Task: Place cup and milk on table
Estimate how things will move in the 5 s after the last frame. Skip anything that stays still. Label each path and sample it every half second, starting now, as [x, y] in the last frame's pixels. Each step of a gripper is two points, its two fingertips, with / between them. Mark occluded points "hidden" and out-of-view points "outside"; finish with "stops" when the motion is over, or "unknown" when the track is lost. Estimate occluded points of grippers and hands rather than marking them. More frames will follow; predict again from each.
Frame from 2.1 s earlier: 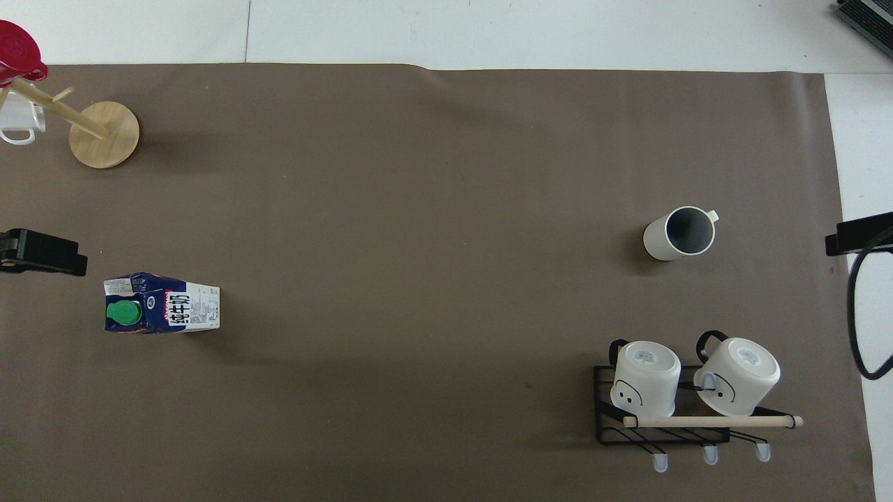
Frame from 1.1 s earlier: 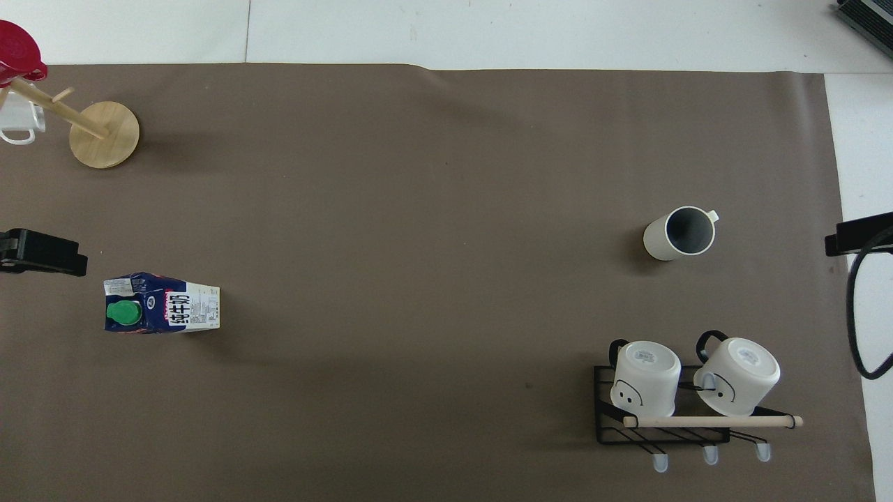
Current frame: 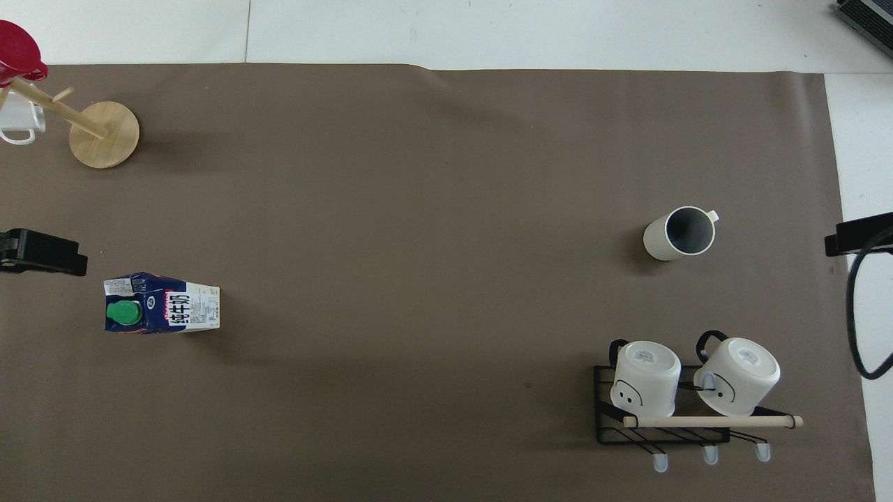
white cup with dark interior: [679, 233] [679, 233] [679, 233] [679, 233] [679, 233] [679, 233] [679, 233] [679, 233] [677, 224] [658, 206] [587, 224]
robot's right gripper: outside/[833, 245] outside/[833, 245] outside/[832, 246] [874, 240]/[796, 239] [761, 233]/[699, 237] [708, 231]/[654, 236] [689, 231]/[639, 237] [682, 232]/[639, 237] [656, 226]/[652, 227] [642, 190]/[640, 189] [570, 215]/[568, 215]

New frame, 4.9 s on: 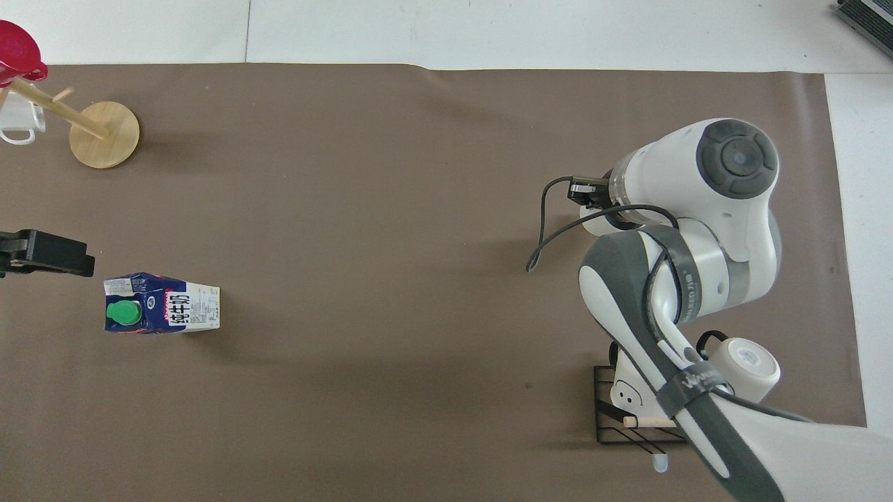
white cup with dark interior: [613, 211] [522, 257] hidden hidden hidden hidden [484, 282] stops
robot's left gripper: [84, 266]/[1, 267] [82, 265]/outside [81, 265]/outside [81, 266]/outside [81, 266]/outside [83, 269]/[0, 271] [92, 273]/[10, 274] [108, 282]/[31, 284] [123, 294]/[49, 297] [134, 294]/[64, 296] [141, 293]/[75, 293]
robot's right gripper: [592, 205]/[589, 204] [507, 248]/[505, 248] [459, 277]/[456, 276] [462, 272]/[460, 271] [465, 278]/[462, 277] [469, 281]/[459, 279] [491, 266]/[439, 259] [567, 251]/[504, 241] [685, 270]/[616, 262] [761, 281]/[692, 274] [830, 281]/[762, 275]

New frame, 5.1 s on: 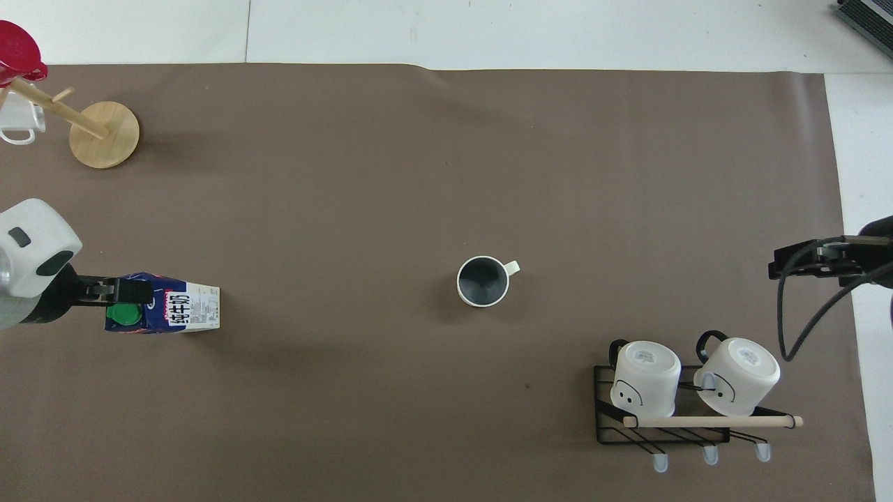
blue and white milk carton: [162, 304] [162, 304] [162, 304] [162, 304] [161, 303] [162, 294] [208, 289] [282, 291] [344, 289] [390, 290] [394, 285]
robot's left gripper: [145, 293]/[79, 294] [157, 296]/[94, 297] [162, 296]/[101, 297] [164, 298]/[104, 298] [158, 296]/[117, 296] [149, 285]/[114, 284] [207, 279]/[169, 280] [285, 282]/[245, 286] [351, 278]/[315, 283] [393, 282]/[358, 287] [399, 277]/[365, 283]
robot's right gripper: [841, 278]/[773, 272] [890, 233]/[815, 226] outside/[858, 222] outside/[830, 228] outside/[839, 236] outside/[832, 236] outside/[830, 236] outside/[829, 241] stops

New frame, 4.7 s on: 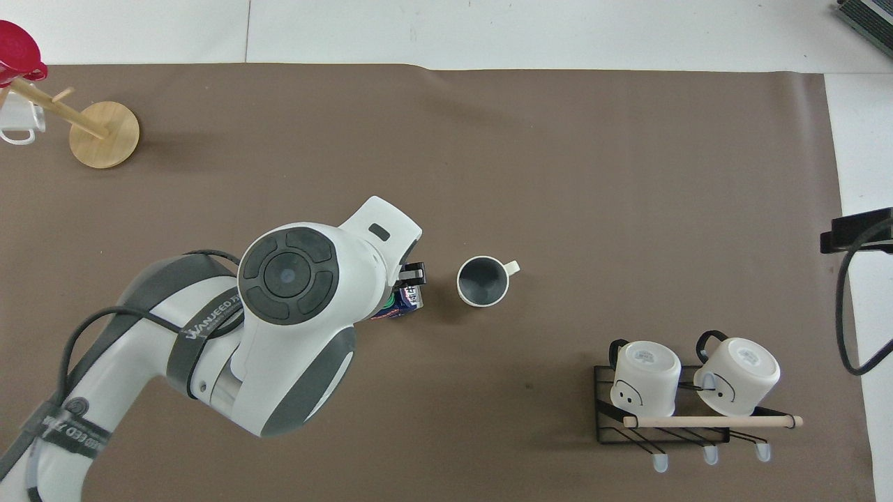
robot's left gripper: [399, 277]/[364, 283] [402, 276]/[362, 282] [415, 272]/[356, 280] [386, 250]/[322, 262] [299, 221]/[229, 230] [224, 224]/[149, 231] [148, 247]/[68, 252] [138, 254]/[55, 257] [127, 255]/[45, 258] [125, 266]/[42, 270] [123, 271]/[40, 274]

